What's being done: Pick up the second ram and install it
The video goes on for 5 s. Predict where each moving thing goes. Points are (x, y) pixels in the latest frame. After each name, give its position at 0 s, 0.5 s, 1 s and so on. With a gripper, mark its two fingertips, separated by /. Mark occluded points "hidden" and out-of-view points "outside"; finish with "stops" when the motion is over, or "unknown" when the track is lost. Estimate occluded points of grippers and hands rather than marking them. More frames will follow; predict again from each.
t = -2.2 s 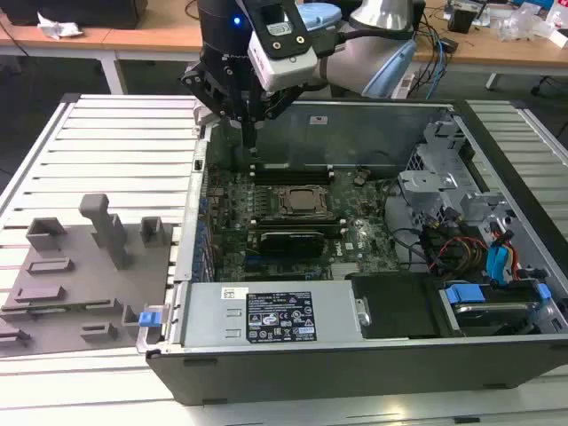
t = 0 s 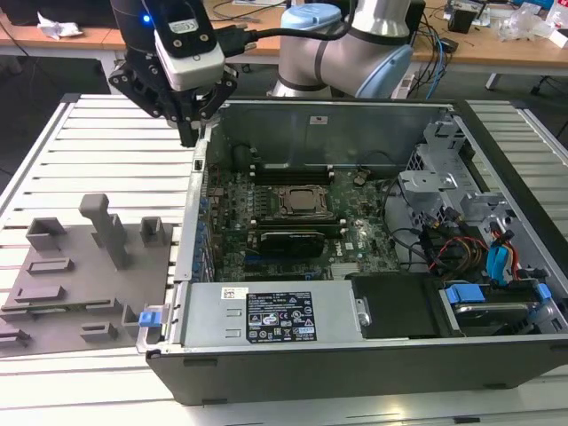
gripper: (166, 173)/(166, 173) (159, 174)/(159, 174) (145, 175)/(144, 175) (127, 176)/(127, 176) (118, 177)/(117, 177) (110, 177)/(109, 177) (97, 178)/(97, 178) (84, 179)/(84, 179) (71, 180)/(71, 180) (60, 181)/(60, 181) (46, 182)/(46, 182)

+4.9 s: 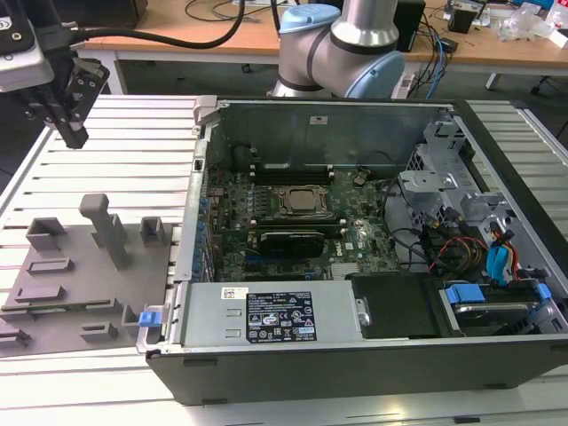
gripper: (49, 182)/(49, 182) (39, 183)/(38, 183) (24, 184)/(23, 184) (16, 187)/(15, 187) (6, 200)/(5, 200) (1, 206)/(1, 206) outside outside outside outside outside

